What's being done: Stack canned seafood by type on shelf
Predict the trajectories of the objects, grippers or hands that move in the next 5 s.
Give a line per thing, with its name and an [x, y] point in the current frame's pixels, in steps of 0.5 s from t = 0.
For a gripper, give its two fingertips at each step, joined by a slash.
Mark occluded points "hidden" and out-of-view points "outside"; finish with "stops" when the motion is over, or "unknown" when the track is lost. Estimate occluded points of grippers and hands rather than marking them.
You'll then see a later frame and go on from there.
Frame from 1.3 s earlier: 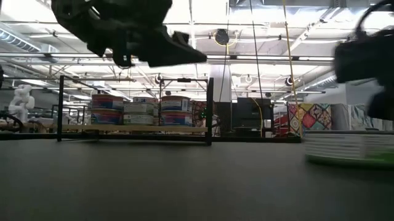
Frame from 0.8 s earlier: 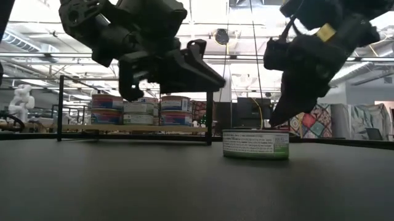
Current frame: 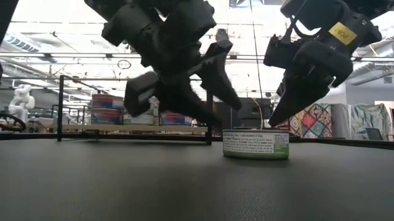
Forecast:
green and white seafood can: [256, 144] [253, 143] [250, 141] [232, 111] [187, 76] [150, 82] [138, 96] stops
left gripper: [220, 125]/[239, 109] [223, 130]/[235, 117] [225, 134]/[232, 126] [212, 106]/[216, 101] [176, 70]/[179, 66] [144, 76]/[147, 73] [134, 91]/[136, 90] [135, 92]/[137, 90] [136, 91]/[138, 88] [139, 74]/[142, 71] [131, 56]/[133, 53]
right gripper: [272, 126]/[269, 123] [273, 124]/[270, 121] [274, 122]/[272, 119] [279, 106]/[276, 103] [280, 97]/[277, 93] [278, 96]/[275, 93] [278, 96]/[275, 93] [278, 96]/[275, 93] [278, 96]/[275, 93] [265, 79]/[263, 76] [255, 49]/[253, 45]

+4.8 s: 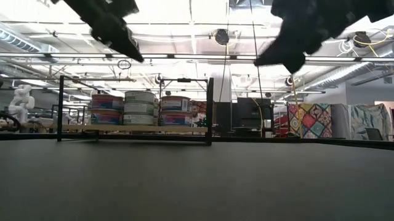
left gripper: [141, 62]/[143, 60] [115, 46]/[116, 43] [101, 42]/[102, 39] [102, 43]/[103, 40] [99, 41]/[99, 38] [100, 58]/[100, 55] [100, 62]/[100, 59] stops
right gripper: [256, 66]/[254, 63] [253, 23]/[252, 20] [270, 48]/[269, 45] [282, 74]/[281, 71] [287, 84]/[286, 81] [290, 93]/[289, 90] stops

